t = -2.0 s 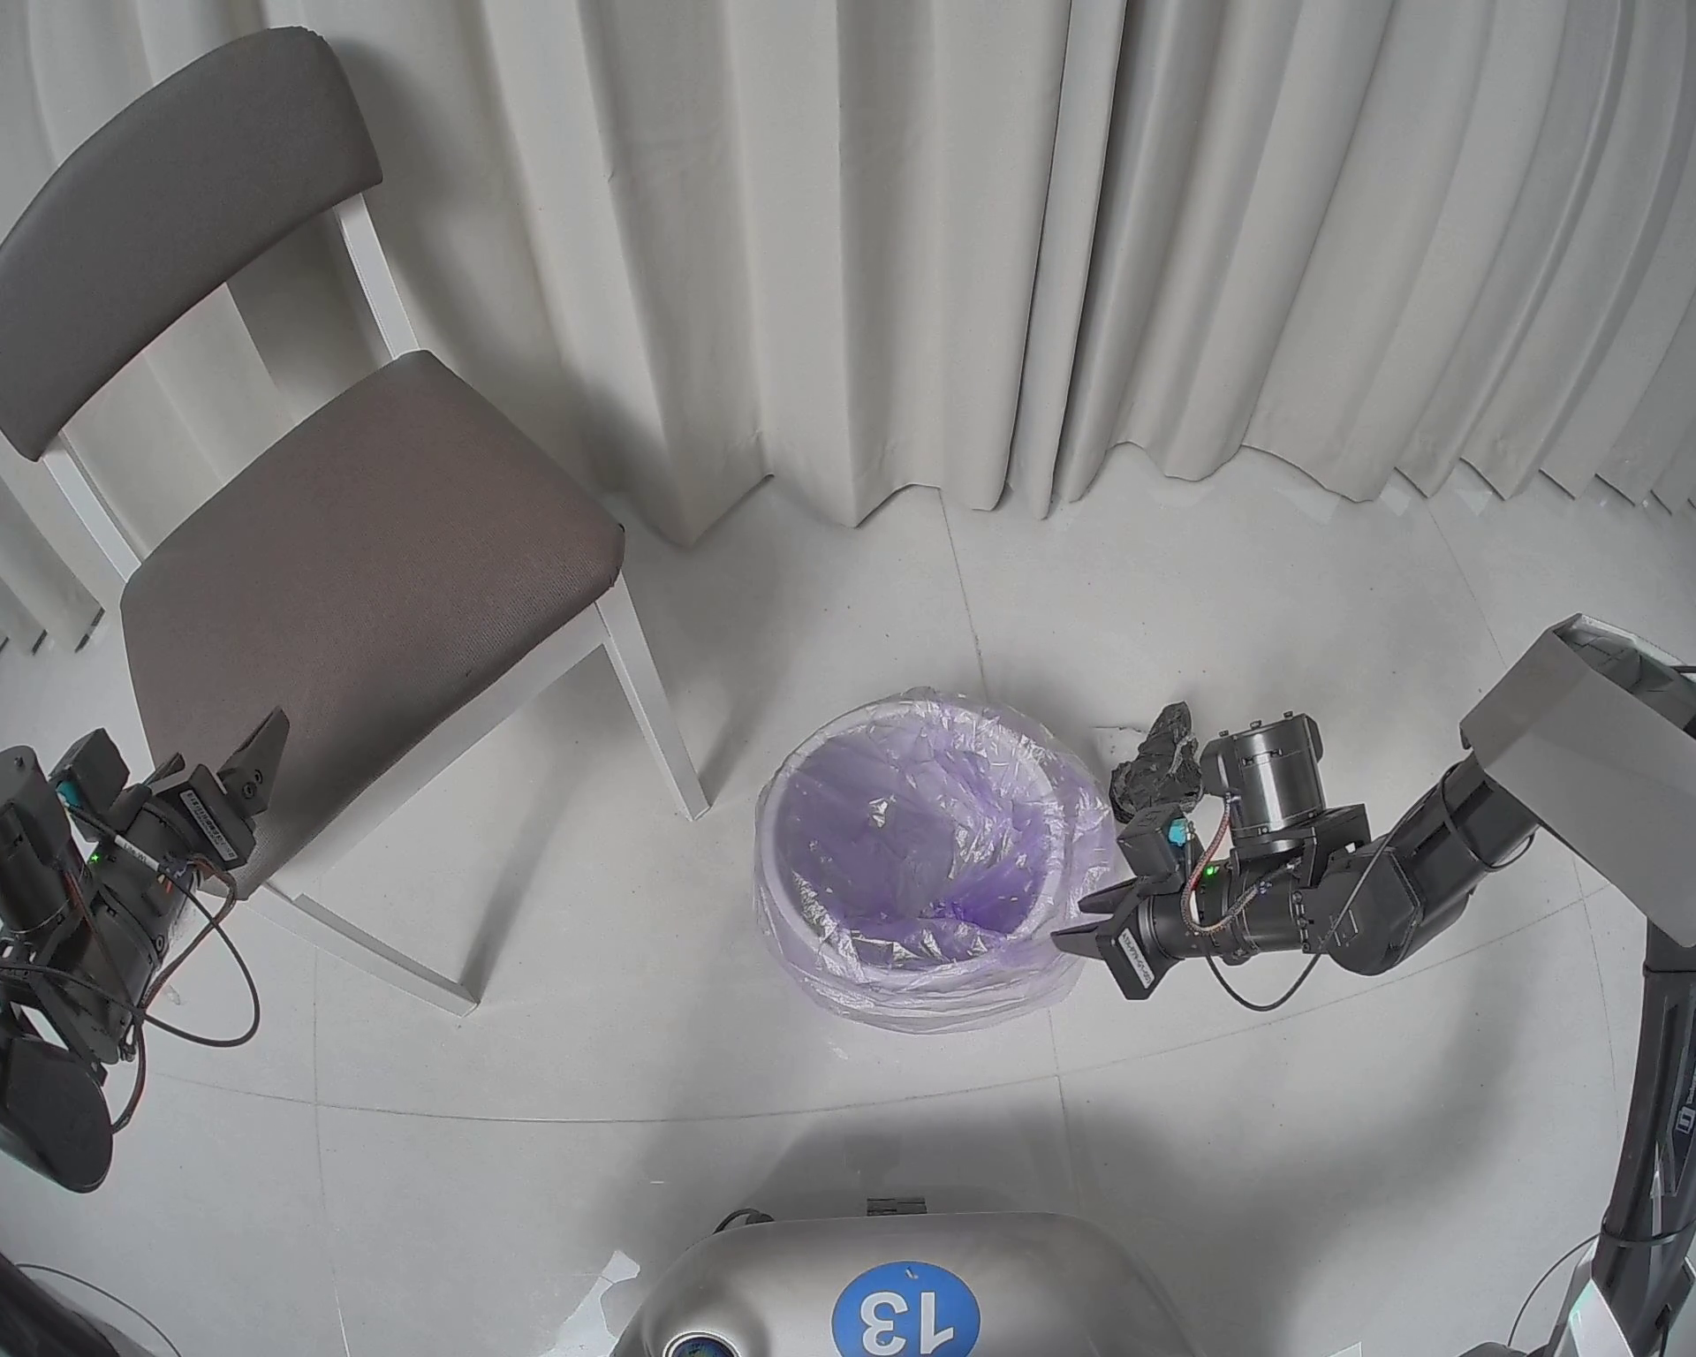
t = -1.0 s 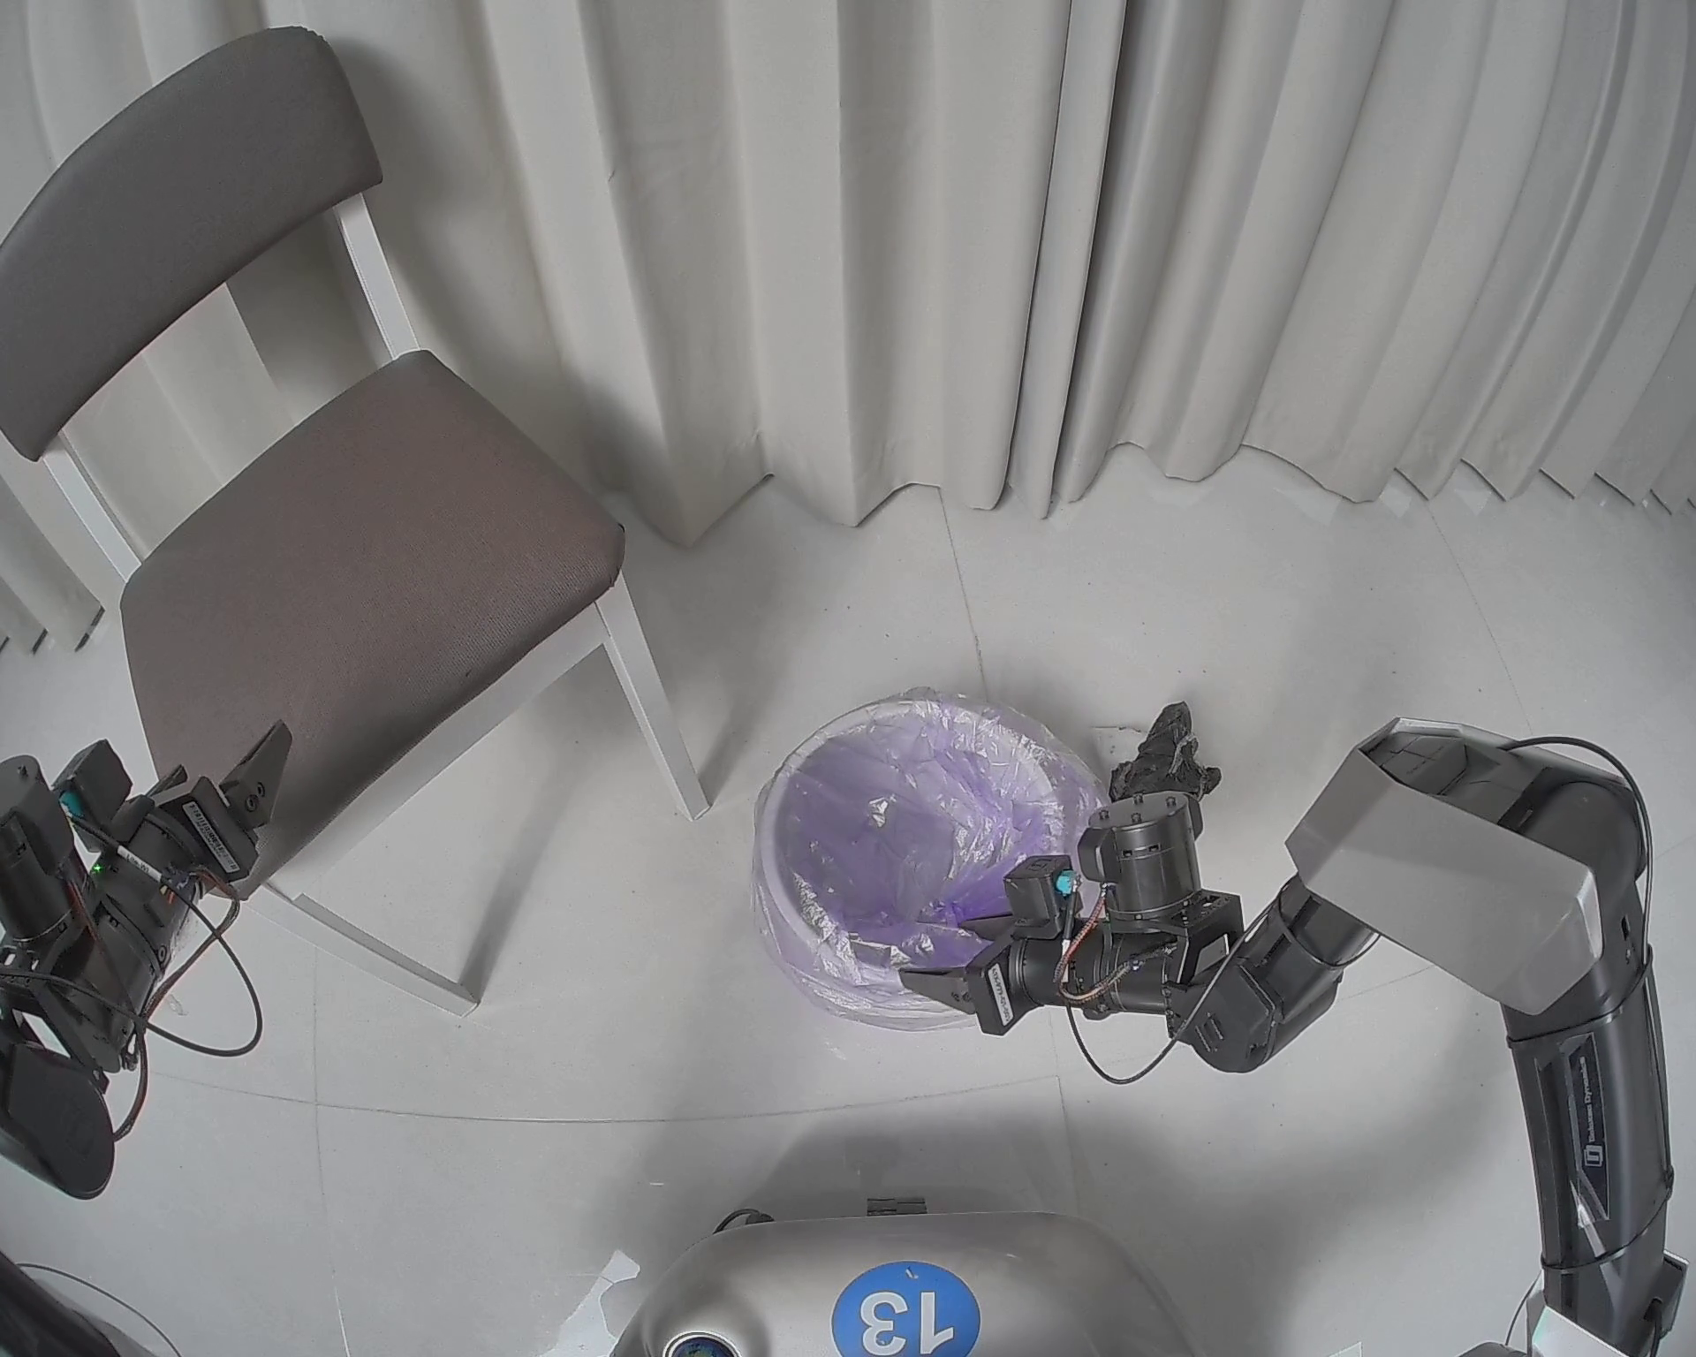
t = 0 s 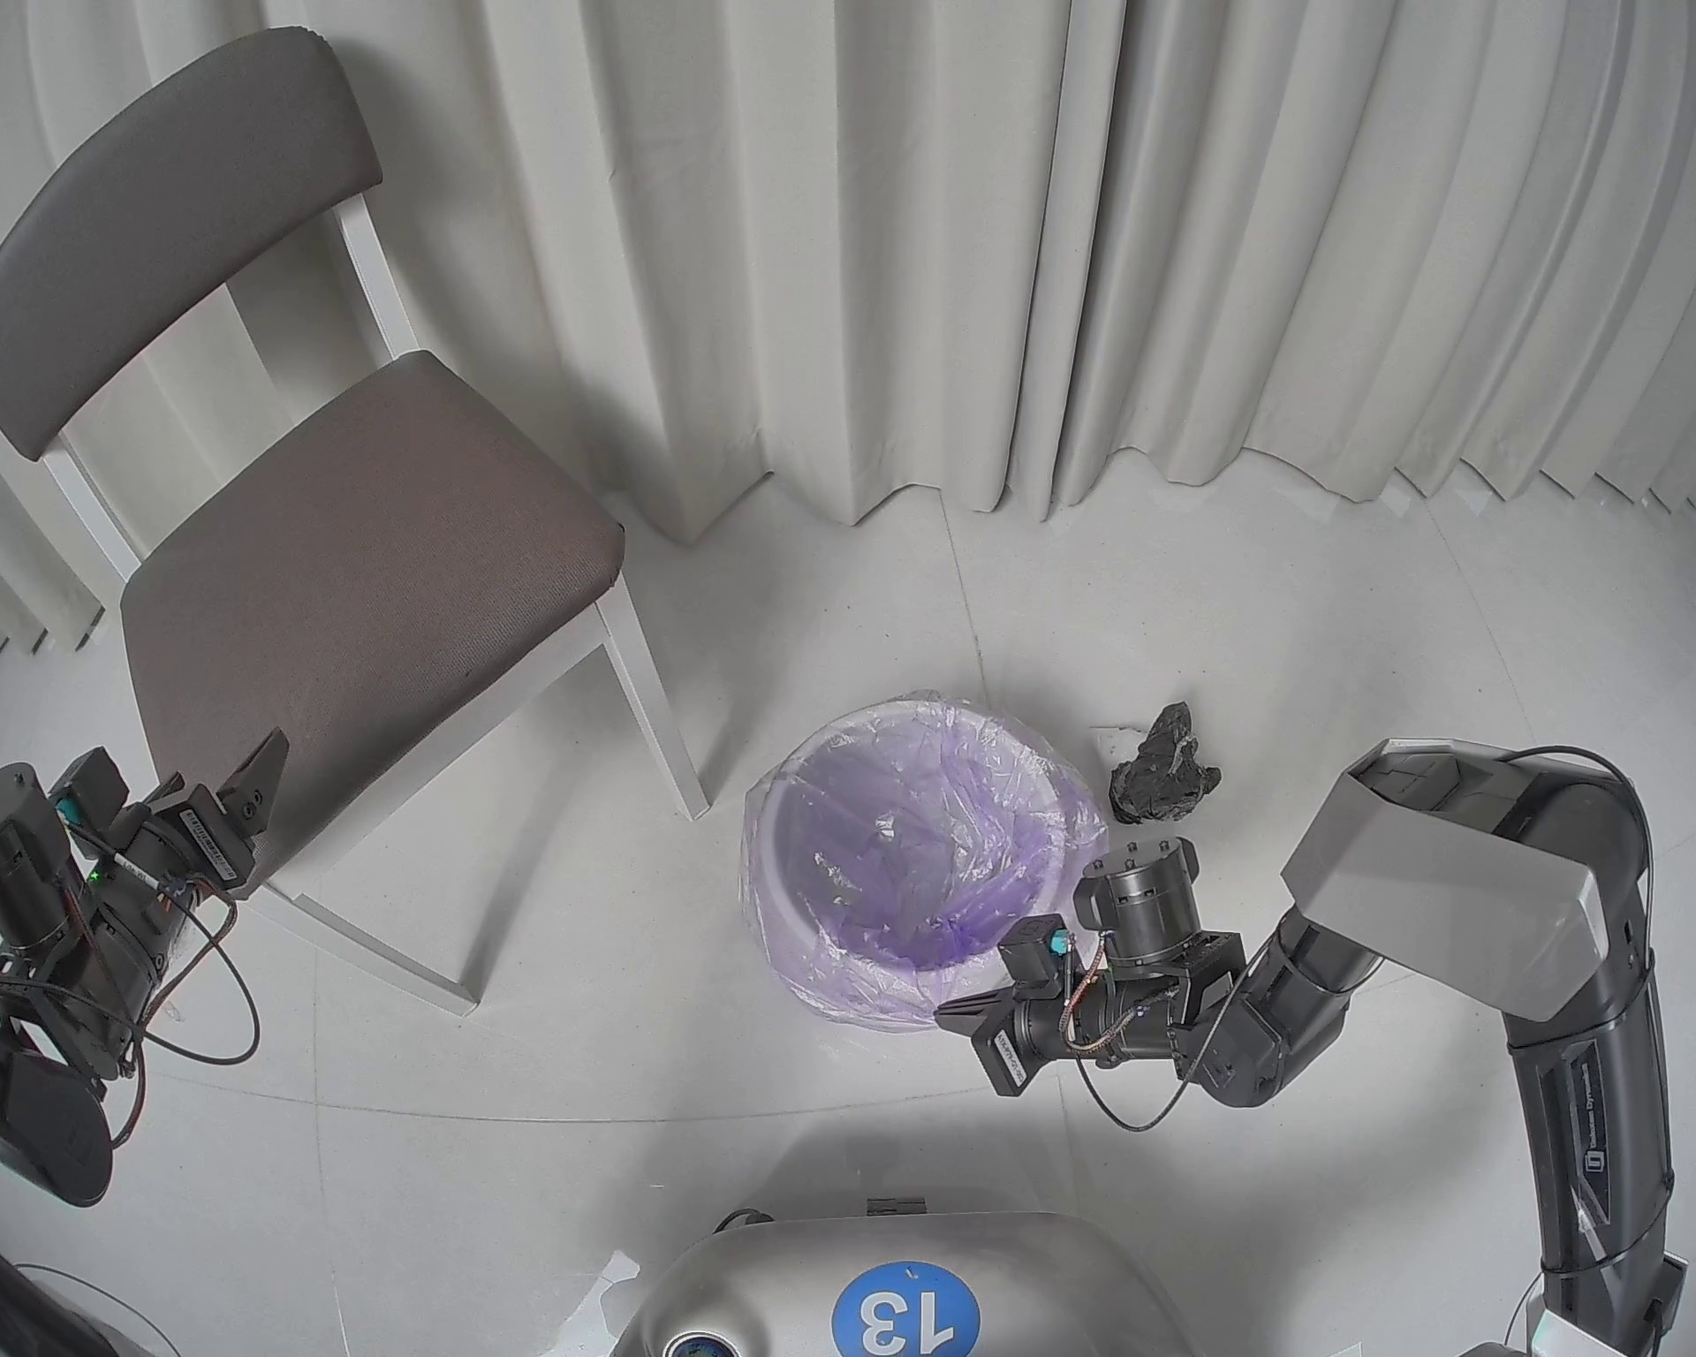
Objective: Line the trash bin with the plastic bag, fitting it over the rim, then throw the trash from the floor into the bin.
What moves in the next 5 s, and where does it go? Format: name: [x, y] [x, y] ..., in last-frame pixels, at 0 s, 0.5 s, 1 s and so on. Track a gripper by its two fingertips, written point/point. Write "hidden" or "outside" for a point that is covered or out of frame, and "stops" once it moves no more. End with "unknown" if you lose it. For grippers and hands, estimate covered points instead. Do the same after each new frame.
robot's left gripper: [184, 785]/[283, 748] [188, 787]/[287, 751] [184, 783]/[283, 746] [190, 770]/[293, 741] [233, 777]/[347, 770] [221, 783]/[337, 779] [213, 799]/[328, 795] [218, 806]/[332, 804] [236, 818]/[351, 817] [288, 821]/[407, 830] [310, 828]/[436, 855]
robot's right gripper: [940, 1023]/[944, 1019] [967, 999]/[971, 996] [940, 1033]/[1003, 979] [949, 1054]/[1026, 985] [1009, 1028]/[1086, 939] [1103, 901]/[1181, 835] [1068, 875]/[1150, 849] [1065, 884]/[1149, 861] [1055, 896]/[1136, 886] [1156, 794]/[1235, 788] [1192, 699]/[1280, 694]

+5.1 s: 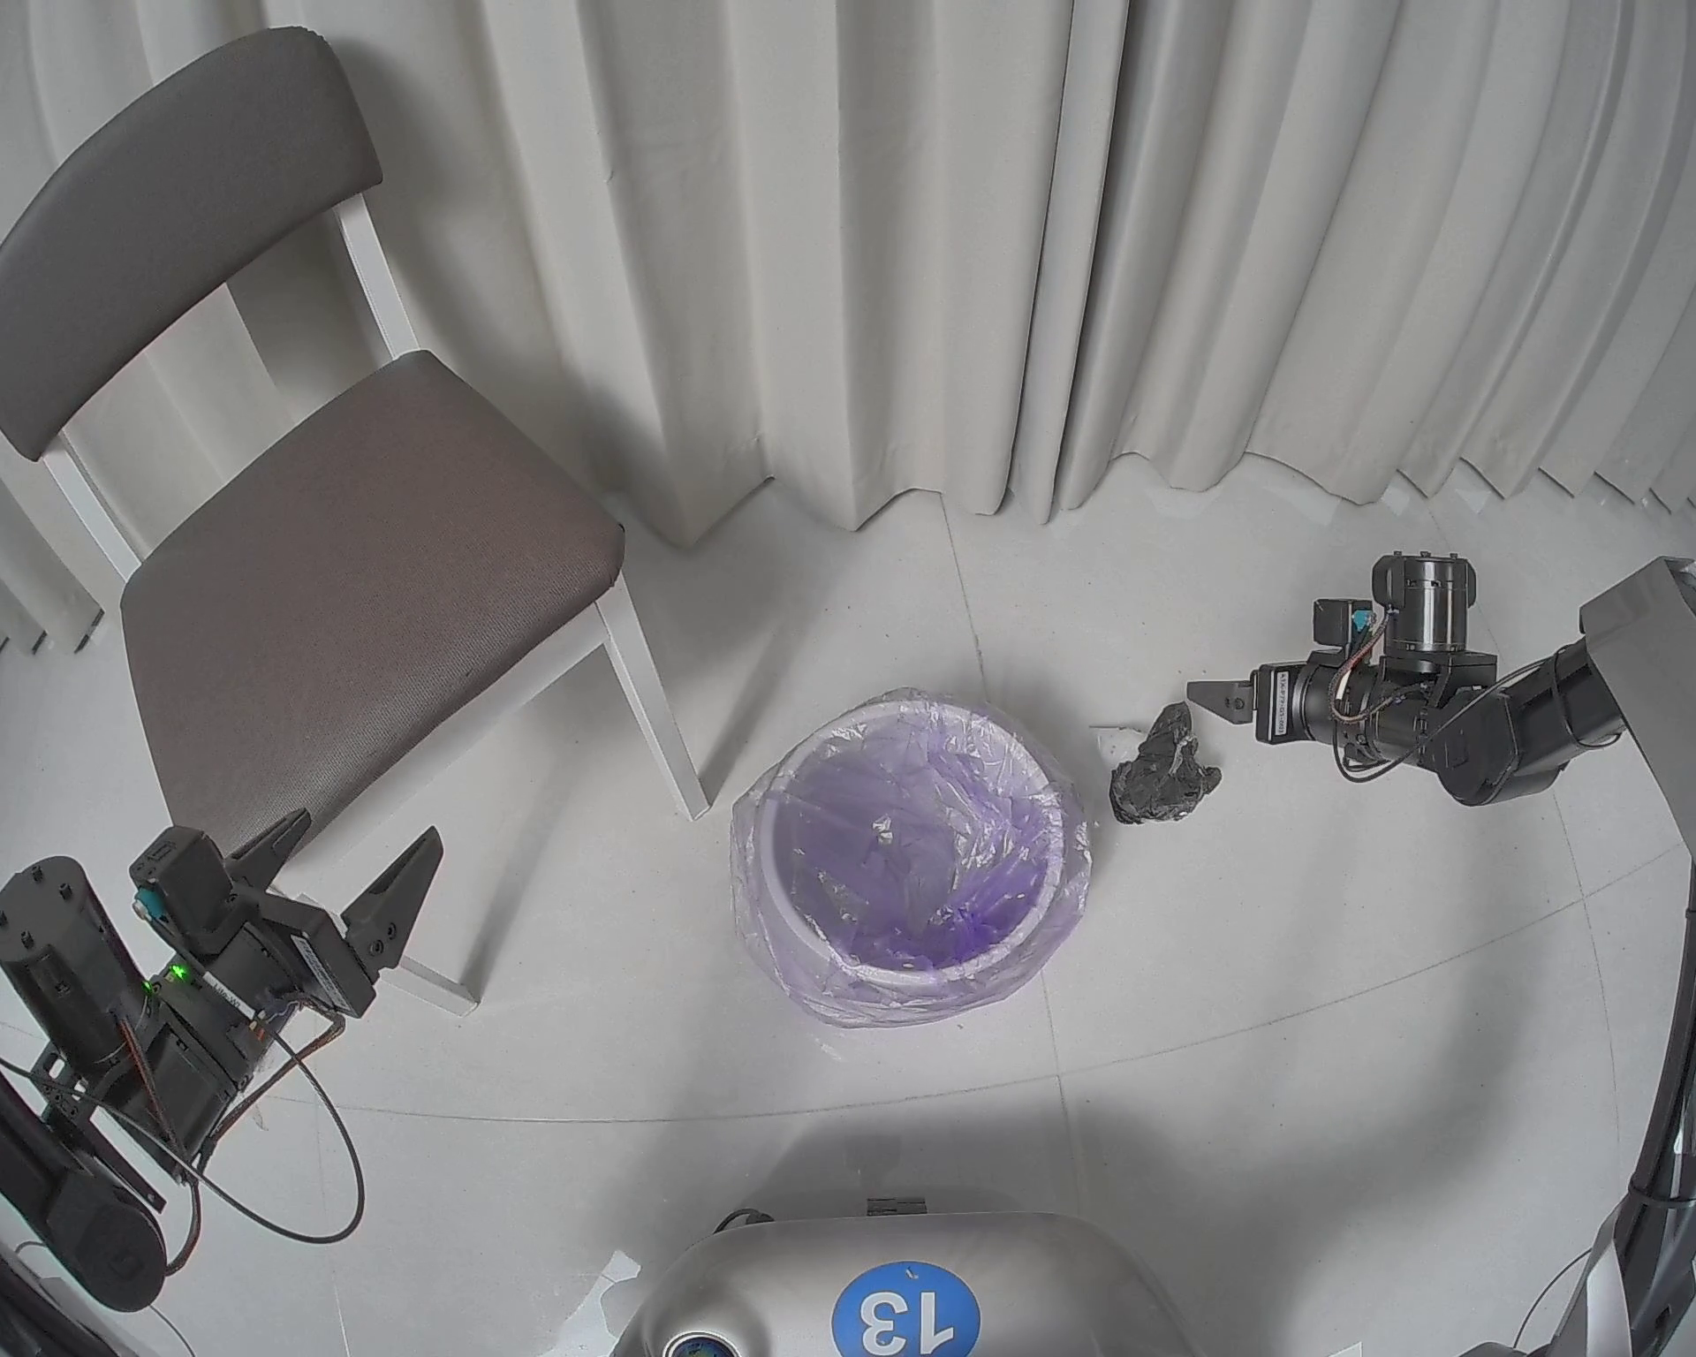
crumpled black trash with white scrap: [1161, 769] [1162, 780] [1163, 791] [1163, 798] [1163, 798] [1165, 799] [1164, 805] [1157, 804] [1166, 792] [1217, 699] [1125, 652]
robot's left gripper: [315, 825]/[438, 849] [315, 818]/[434, 833] [323, 820]/[444, 835] [344, 845]/[472, 857] [351, 861]/[481, 869] [350, 869]/[483, 872] [354, 874]/[488, 876] stops
robot's right gripper: [1192, 694]/[1281, 688] [1187, 695]/[1278, 687] [1158, 737]/[1248, 727] [1147, 760]/[1233, 759] [1128, 781]/[1210, 789] [1119, 810]/[1199, 816] [1114, 825]/[1194, 830] [1148, 834]/[1160, 835] [1163, 825]/[1167, 826] [1226, 726]/[1232, 725] [1210, 598]/[1215, 597]

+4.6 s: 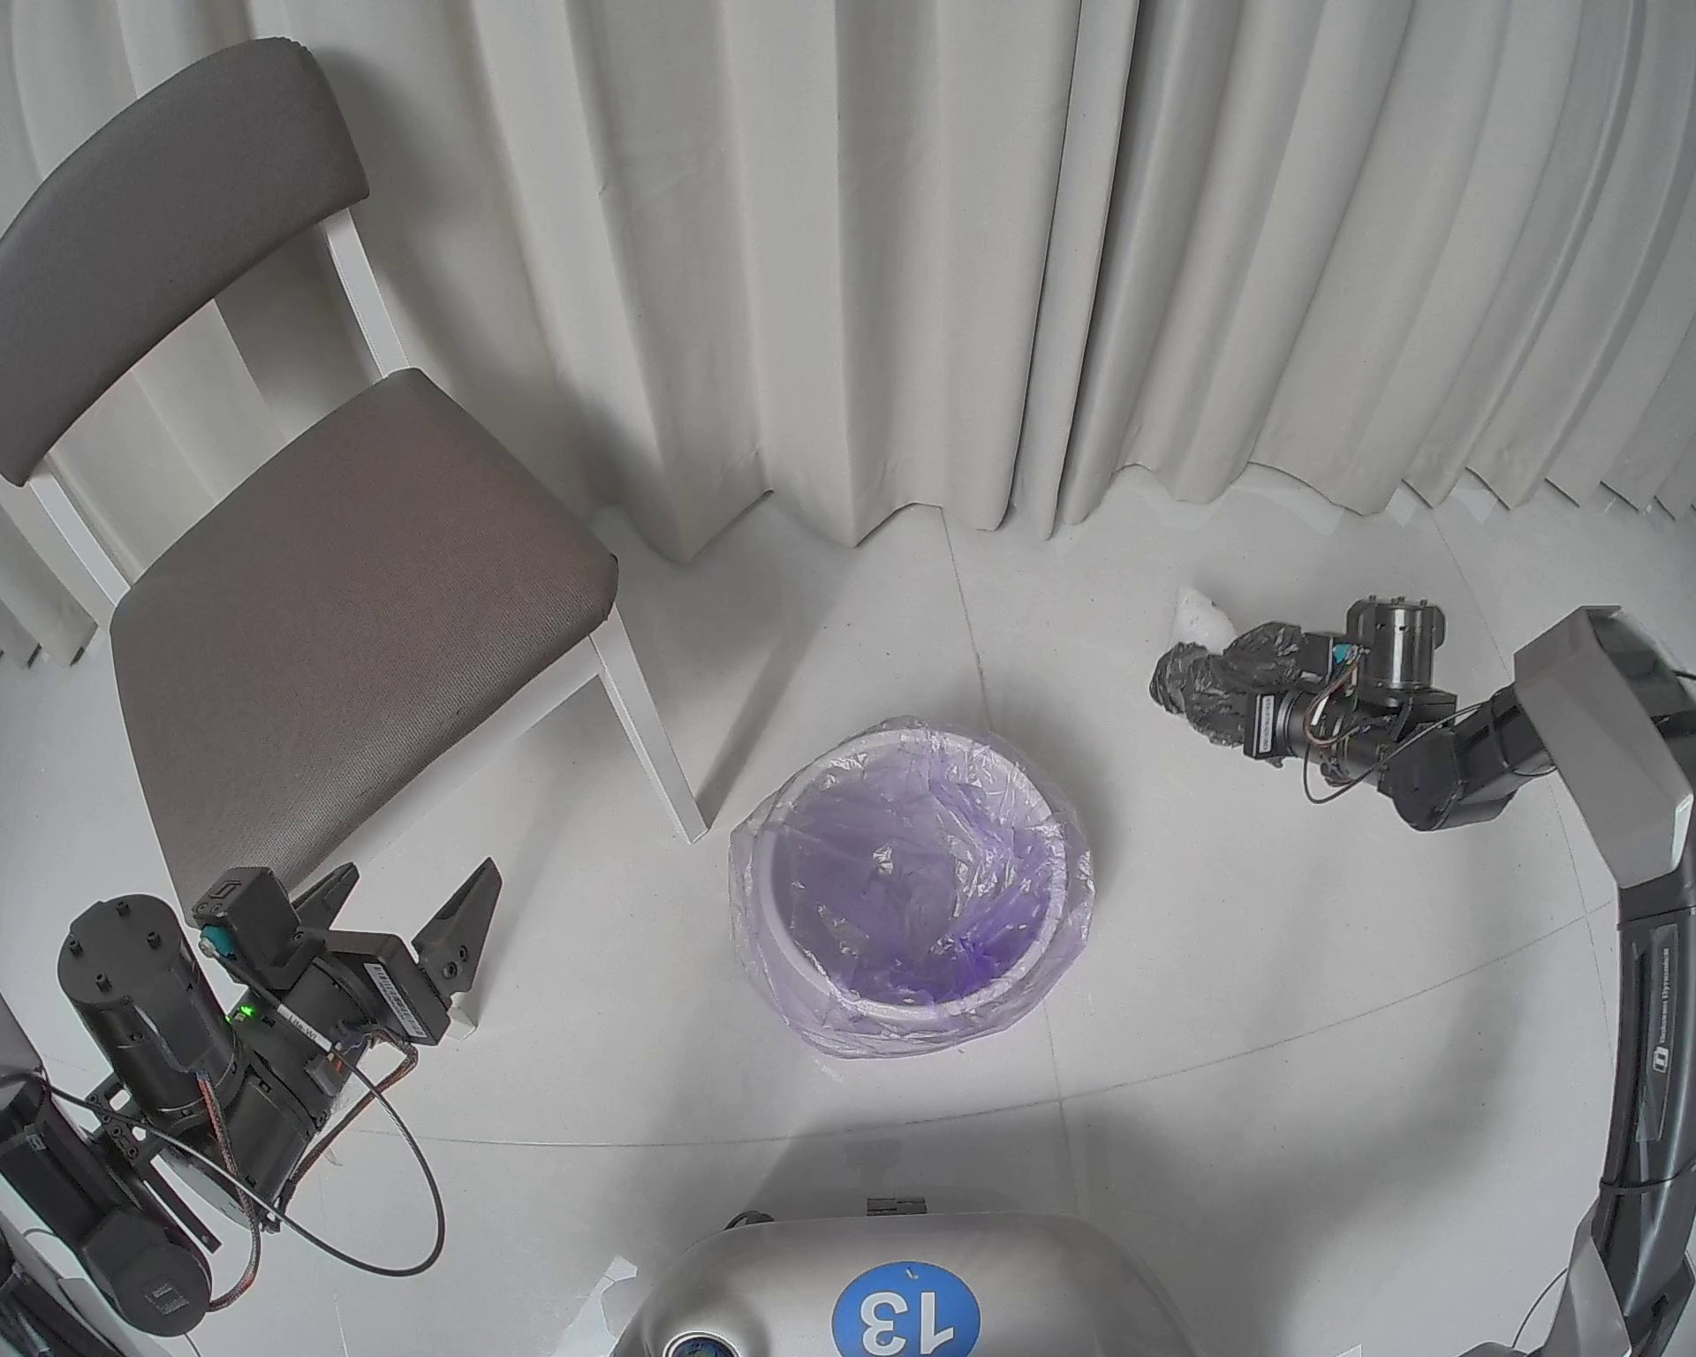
crumpled black trash with white scrap: [1230, 676] [1099, 646] [992, 615] [985, 575] [1014, 553] [1041, 618] [980, 770] [948, 870] [952, 886] [947, 894] [943, 904]
robot's left gripper: [361, 879]/[497, 883] [359, 877]/[494, 880] [365, 890]/[499, 893] [336, 886]/[463, 879] [329, 854]/[458, 848] [322, 845]/[460, 859] [314, 861]/[443, 853] [283, 847]/[411, 830] stops
robot's right gripper: [1240, 690]/[1245, 689] [1172, 592]/[1178, 590] [960, 713]/[967, 709] [958, 686]/[965, 682] [1041, 600]/[1049, 598] [1042, 668]/[1050, 666] [942, 861]/[950, 859] [954, 904]/[961, 902] [959, 909]/[964, 907] [957, 920]/[962, 916] [941, 897]/[947, 893]

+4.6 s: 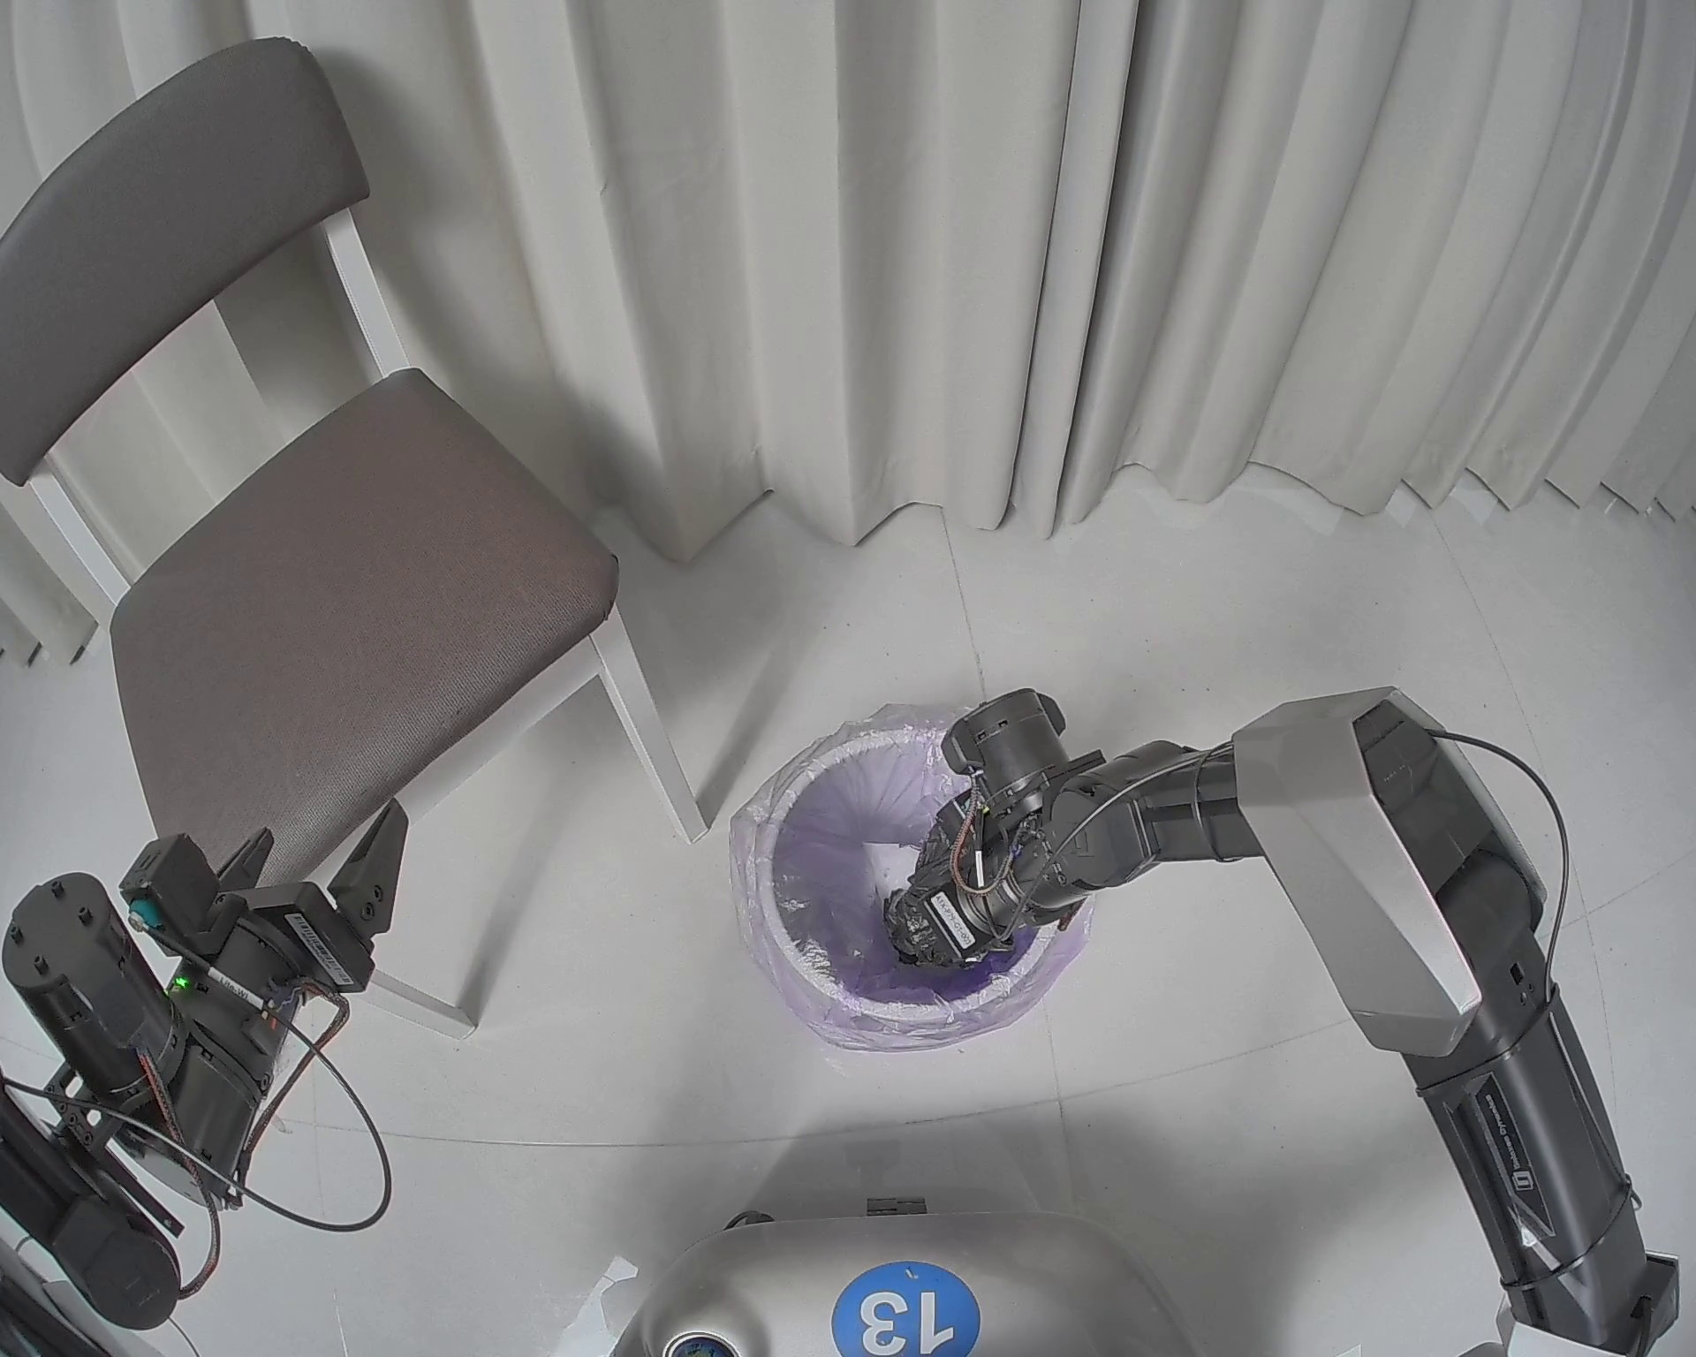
robot's left gripper: [276, 843]/[402, 823] [277, 843]/[404, 823] [279, 844]/[407, 825] [291, 847]/[420, 835] [364, 768]/[493, 767] [259, 488]/[389, 467] [17, 332]/[127, 268] outside stops
robot's right gripper: [954, 921]/[959, 917] [940, 893]/[945, 889] [900, 916]/[995, 846] [933, 826]/[1039, 763] [1172, 670]/[1286, 646] [1430, 334]/[1531, 375] [1681, 214]/outside outside stops

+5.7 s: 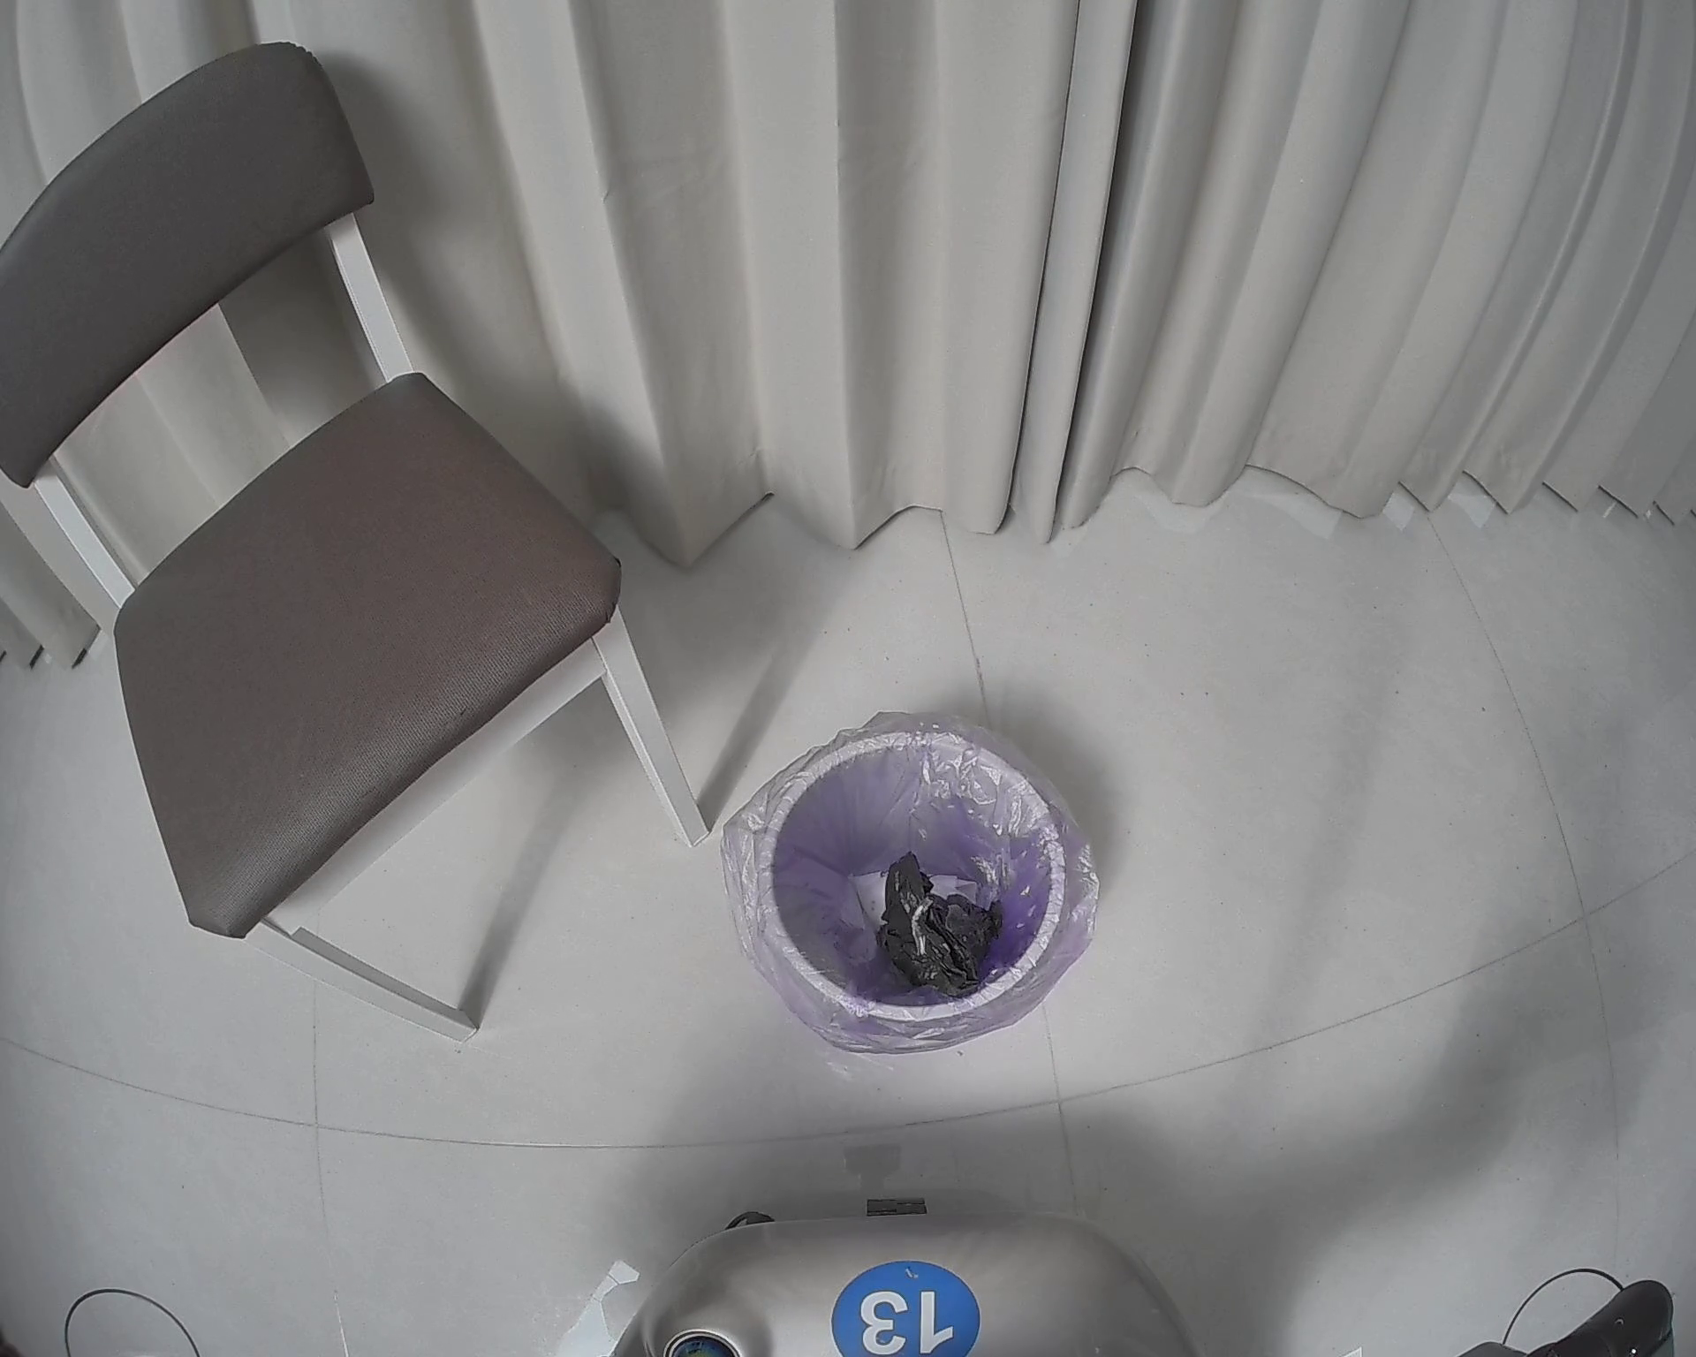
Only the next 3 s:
robot's left gripper: outside [107, 1131]/[219, 1213] [80, 1130]/[199, 1190] stops
robot's right gripper: outside [1608, 1137]/[1689, 1060] [1578, 1180]/[1664, 1075] [1594, 1146]/[1686, 1065] [1598, 1143]/outside [1587, 1151]/[1677, 1082] [1591, 1146]/[1681, 1081]

